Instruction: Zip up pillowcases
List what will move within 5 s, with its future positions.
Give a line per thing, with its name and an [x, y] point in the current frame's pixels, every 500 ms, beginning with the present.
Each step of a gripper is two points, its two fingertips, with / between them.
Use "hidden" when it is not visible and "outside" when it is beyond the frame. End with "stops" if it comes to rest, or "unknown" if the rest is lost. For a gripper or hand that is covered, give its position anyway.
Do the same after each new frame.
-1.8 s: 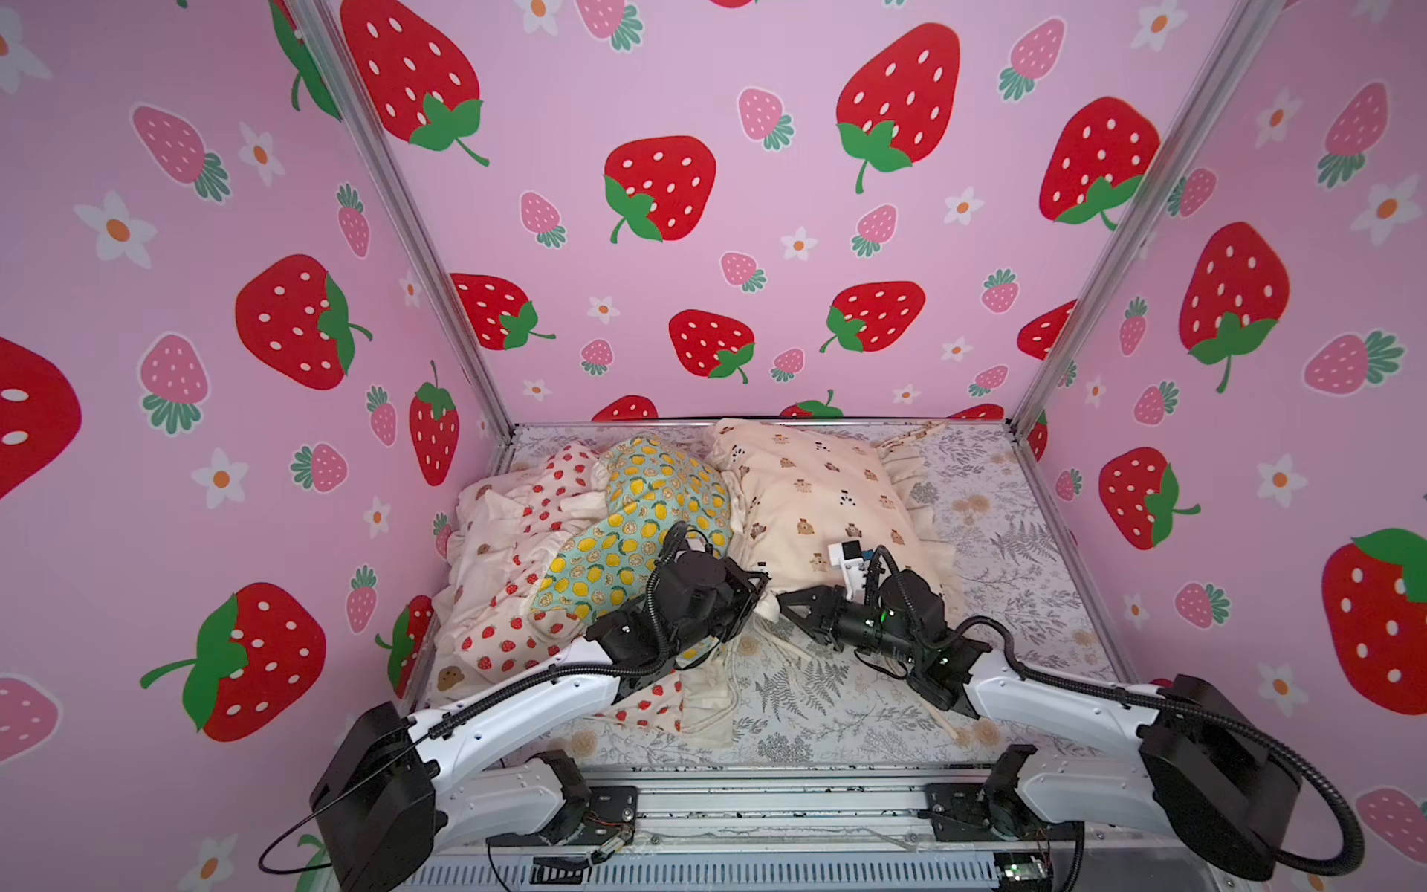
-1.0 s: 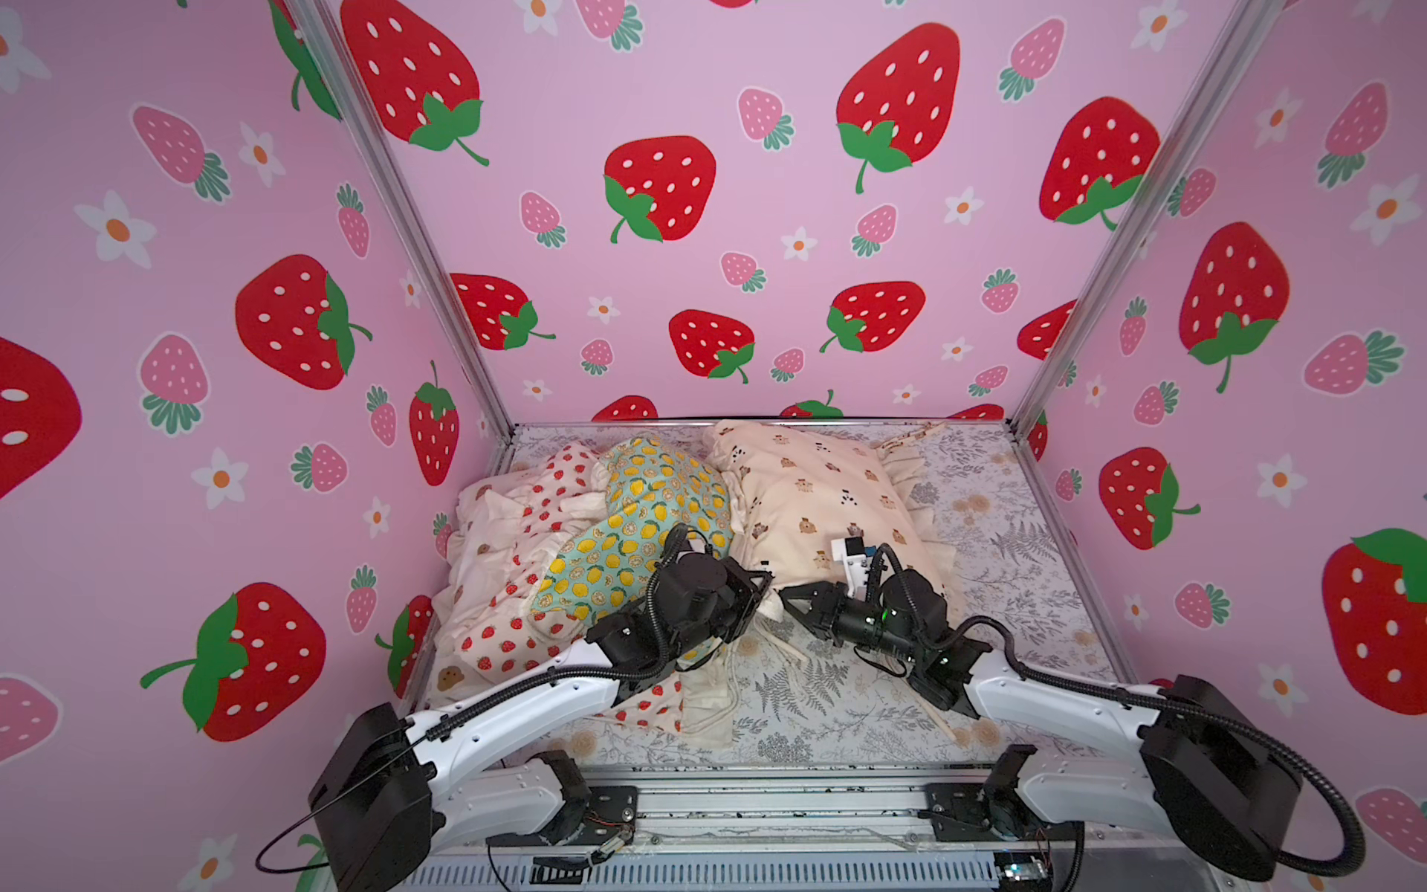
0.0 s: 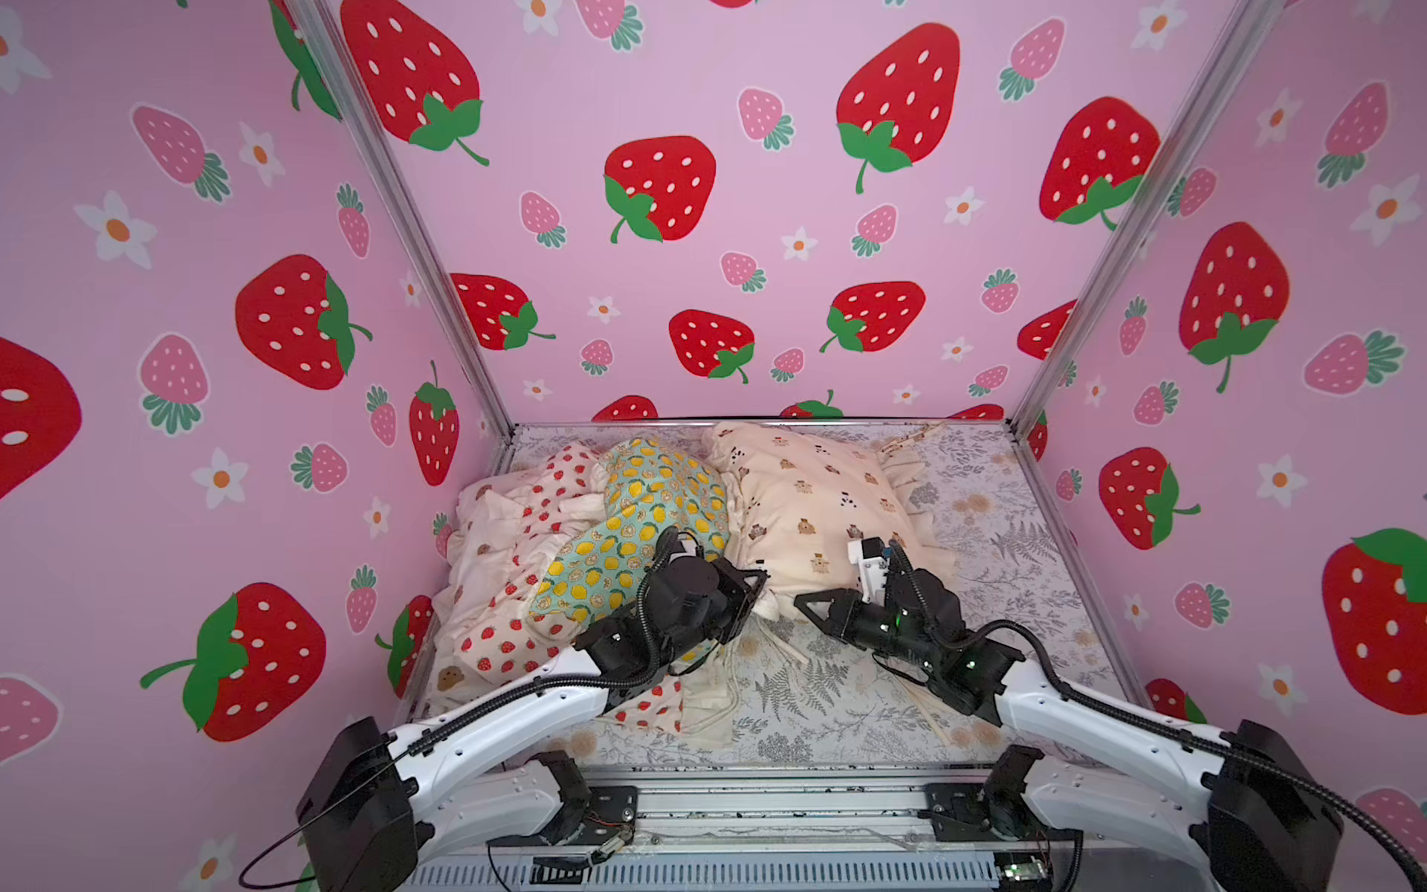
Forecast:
robot's left gripper: [764, 577]/[765, 575] [763, 579]/[764, 577] [769, 579]/[770, 577] [766, 576]/[766, 574] [760, 584]/[760, 582] [758, 583]/[758, 581] [758, 581]/[759, 579] [731, 593]/[739, 575] [700, 610]/[741, 593] [723, 613]/[758, 611] [742, 608]/[748, 607]
robot's right gripper: [796, 600]/[797, 601] [779, 591]/[788, 596] [775, 588]/[782, 592] [777, 586]/[778, 587] [784, 599]/[786, 600] [784, 611]/[793, 611] [764, 602]/[772, 602] [775, 595]/[781, 594] [786, 606]/[796, 605] [788, 615]/[801, 613] [786, 631]/[799, 627]

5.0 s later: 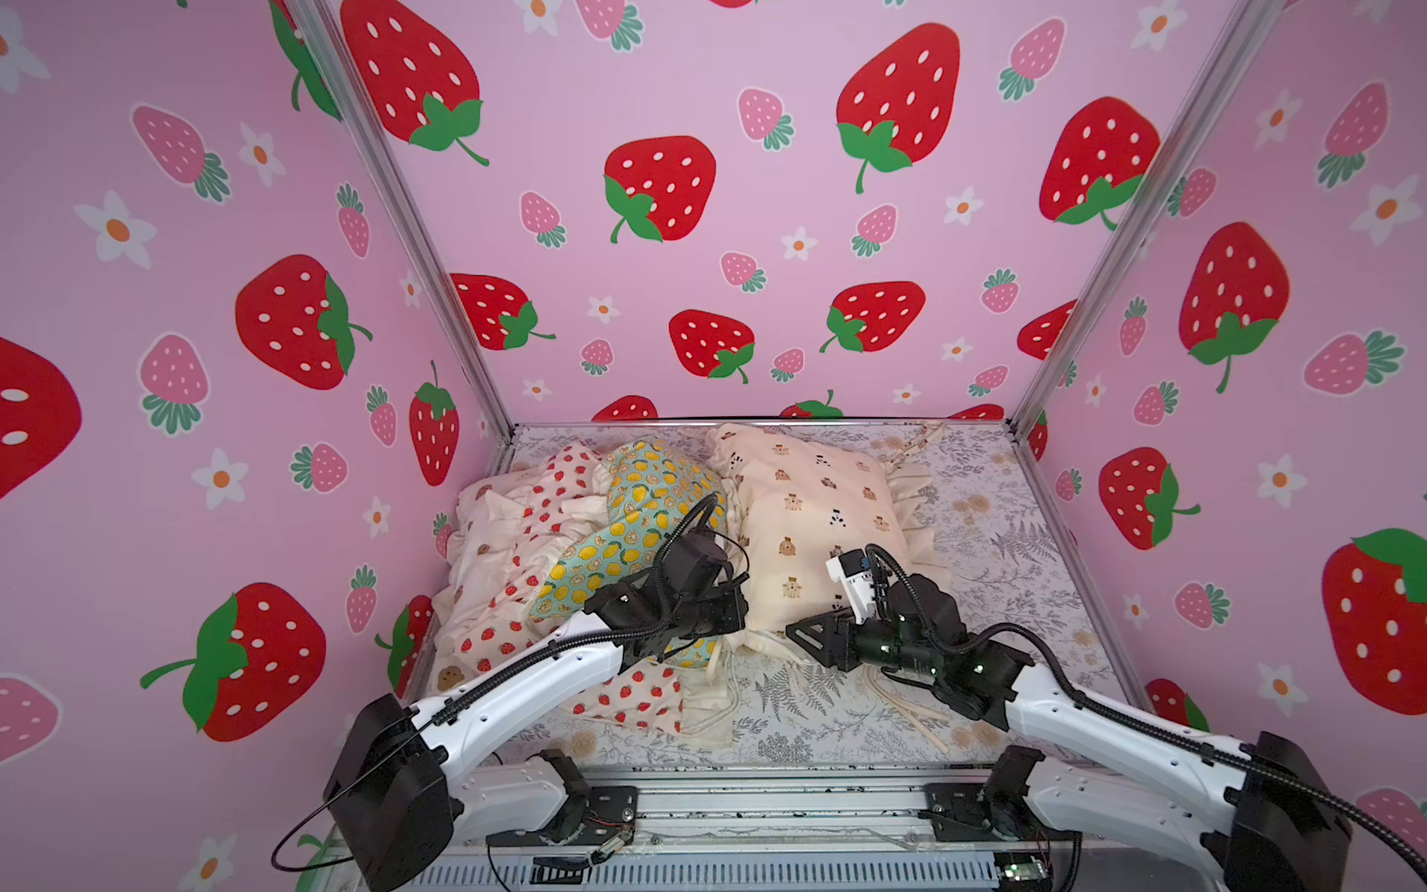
robot's left gripper: [742, 608]/[748, 607] [763, 596]/[764, 595] [770, 587]/[771, 585] [775, 584]/[776, 582] stops
robot's right gripper: [786, 631]/[799, 627] [778, 634]/[789, 633] [783, 623]/[790, 622] [787, 610]/[791, 611] [784, 602]/[788, 603] [785, 592]/[788, 594] [797, 593]/[799, 594] [790, 604]/[793, 605] [783, 598]/[787, 601] stops

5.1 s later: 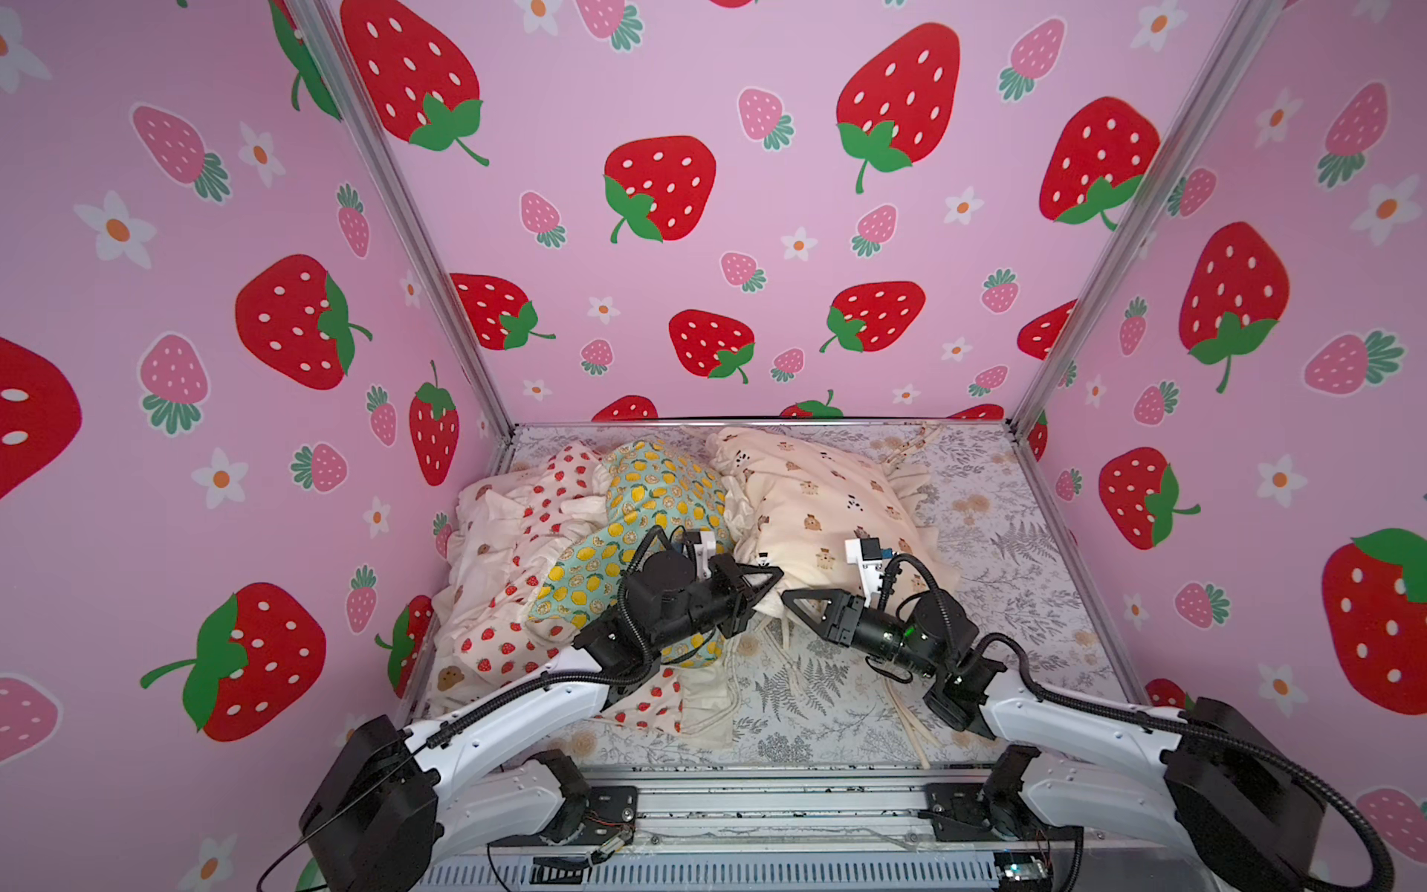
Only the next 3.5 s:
cream animal-print pillow: [827, 529] [827, 529] [825, 527] [820, 528] [808, 530] [803, 537] stops
robot's left gripper: [782, 575]/[782, 573] [781, 575]/[782, 573] [780, 574]/[781, 572] [768, 571]/[769, 569] [710, 543]/[711, 541] [700, 549]/[714, 534] [553, 552]/[613, 536] [554, 540]/[610, 533]
robot's right gripper: [783, 595]/[784, 597] [781, 602]/[782, 603] [782, 597]/[782, 598] [795, 606]/[796, 606] [858, 633]/[859, 634] [909, 625]/[939, 634] [970, 580]/[1032, 593] [955, 558]/[1011, 564]

